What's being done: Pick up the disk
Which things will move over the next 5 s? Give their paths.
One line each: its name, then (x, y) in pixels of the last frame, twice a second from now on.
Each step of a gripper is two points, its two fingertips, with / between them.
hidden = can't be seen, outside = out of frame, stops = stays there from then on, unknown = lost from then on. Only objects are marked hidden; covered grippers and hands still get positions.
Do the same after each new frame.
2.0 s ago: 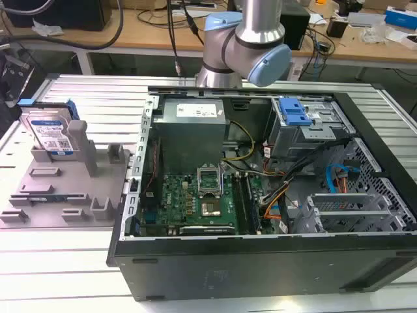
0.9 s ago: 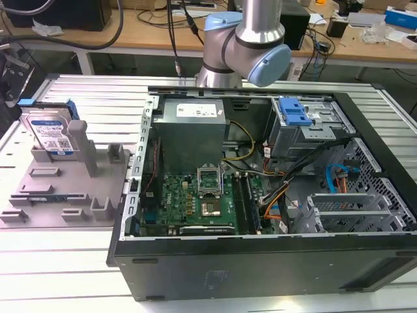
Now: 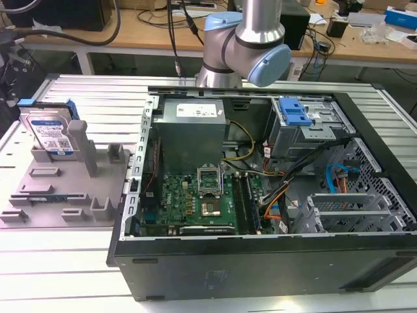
gripper: (11, 117)/(10, 117) (10, 117)/(10, 117) (10, 117)/(10, 118) (9, 118)/(9, 118) (9, 119)/(9, 119) (13, 117)/(4, 121) (20, 112)/outside (19, 112)/outside (18, 112)/outside (19, 113)/outside (19, 114)/(2, 131)

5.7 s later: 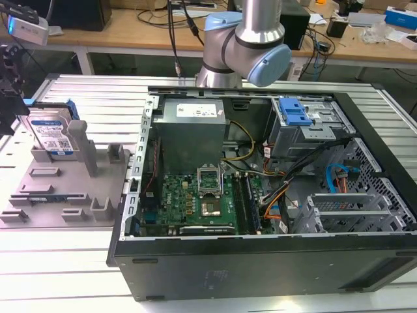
gripper: (20, 114)/(5, 132) (20, 114)/(4, 132) (19, 114)/(4, 131) (19, 110)/(5, 127) (21, 105)/(8, 122) (24, 100)/(11, 115) (27, 90)/(16, 105) (24, 87)/(14, 101) stops

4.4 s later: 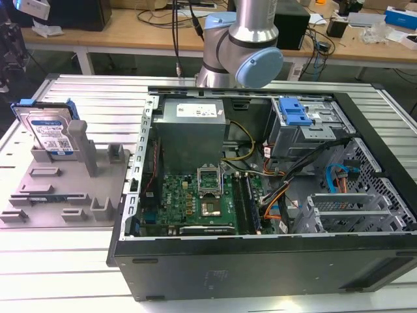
gripper: (22, 86)/(11, 100) (22, 86)/(11, 100) (23, 87)/(12, 100) (25, 87)/(15, 100) (27, 90)/(16, 104) (28, 93)/(18, 107) (29, 96)/(20, 110) (31, 99)/(21, 113) (32, 101)/(23, 115) (33, 104)/(24, 117) (34, 106)/(25, 119)

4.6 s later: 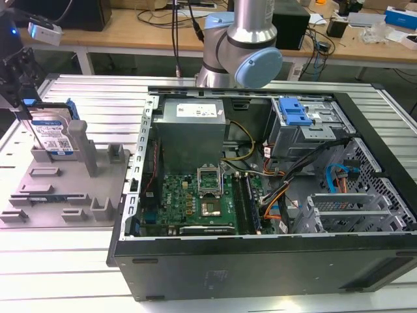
hard disk in blue caddy: (53, 130) (53, 130) (53, 130) (53, 130) (53, 130) (53, 130) (53, 129) (52, 127) (51, 126) (48, 118) (41, 104)
gripper: (34, 104)/(24, 118) (35, 106)/(25, 120) (35, 108)/(26, 121) (35, 111)/(29, 120) (35, 111)/(29, 121) (34, 112)/(29, 121) (34, 112)/(29, 121) (34, 112)/(28, 120) (31, 107)/(25, 115) (24, 95)/(18, 103) (16, 80)/(9, 89)

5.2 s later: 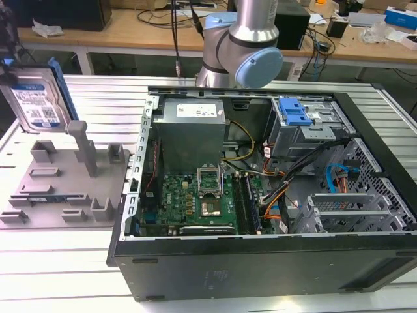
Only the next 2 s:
hard disk in blue caddy: (38, 98) (32, 86) (27, 73) (21, 60) (15, 46)
gripper: (13, 74)/(6, 83) (6, 61)/outside outside outside outside

